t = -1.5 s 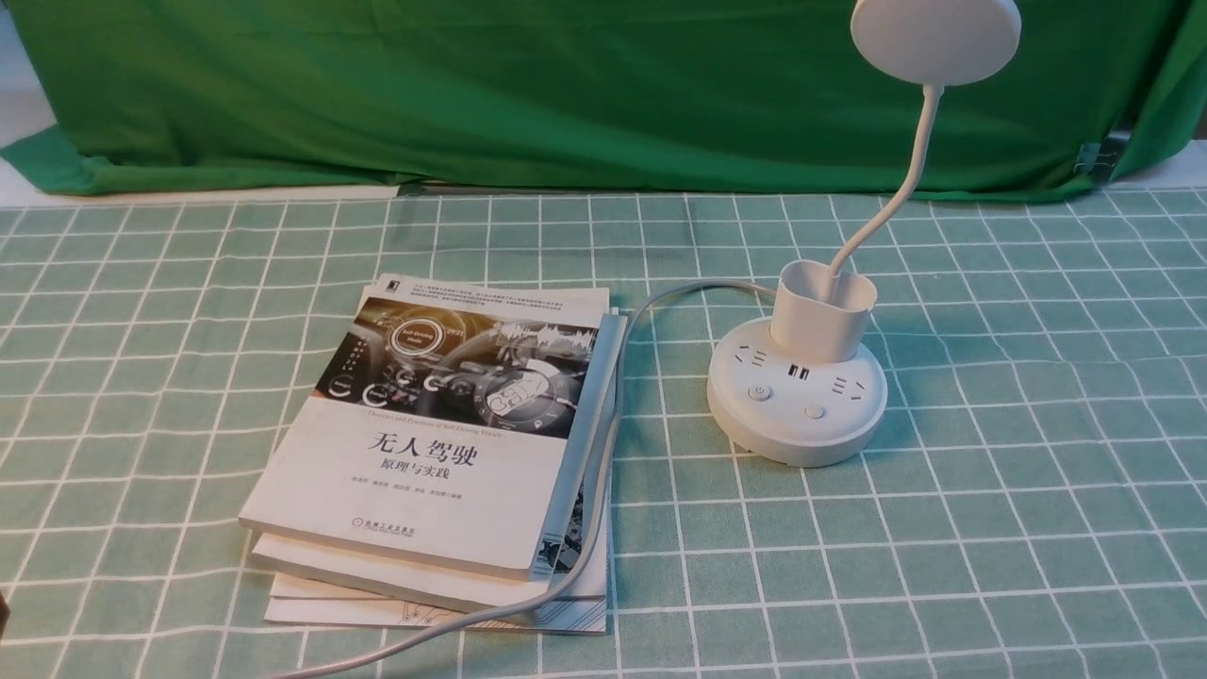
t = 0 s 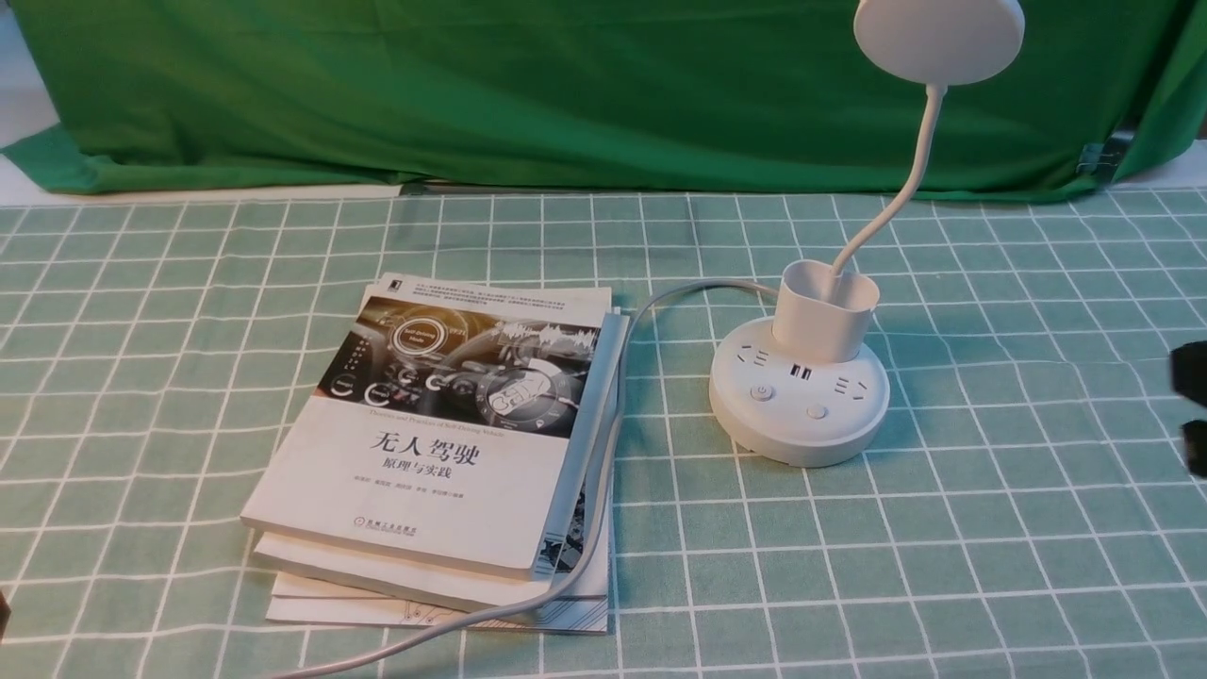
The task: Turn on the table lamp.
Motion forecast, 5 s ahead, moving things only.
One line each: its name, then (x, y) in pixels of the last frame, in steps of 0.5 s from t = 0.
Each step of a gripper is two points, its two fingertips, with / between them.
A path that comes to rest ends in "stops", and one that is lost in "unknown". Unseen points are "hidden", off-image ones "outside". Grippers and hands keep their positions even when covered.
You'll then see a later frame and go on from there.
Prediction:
robot's right gripper: (1176, 372)/(1182, 370) (907, 402)/(911, 399) (836, 408)/(840, 406) (820, 390)/(824, 389) (827, 397)/(830, 396) (826, 389)/(829, 388) (825, 388)/(829, 387) (820, 390)/(824, 389) stops

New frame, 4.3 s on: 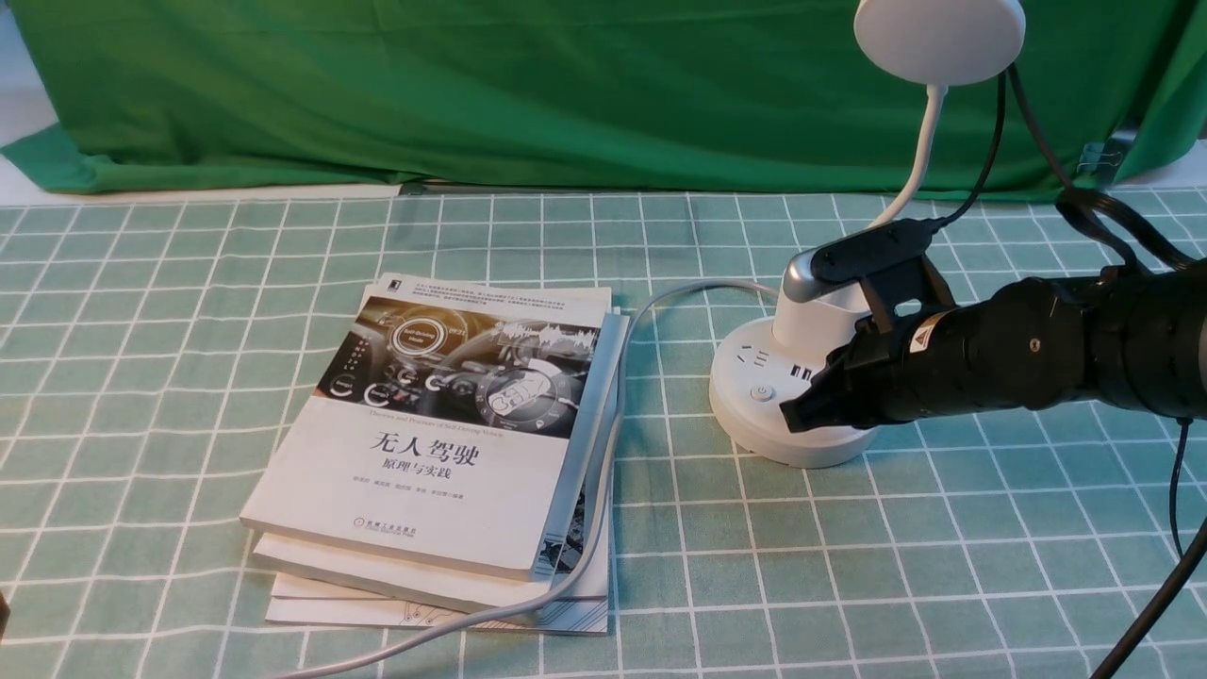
robot's right gripper: (823, 386)/(826, 385) (817, 394)/(820, 393) (813, 396)/(817, 394) (813, 394)/(817, 393) (817, 400)/(821, 399) (820, 411)/(823, 410) (833, 400)/(836, 399) (1043, 321)/(1050, 319) outside outside outside

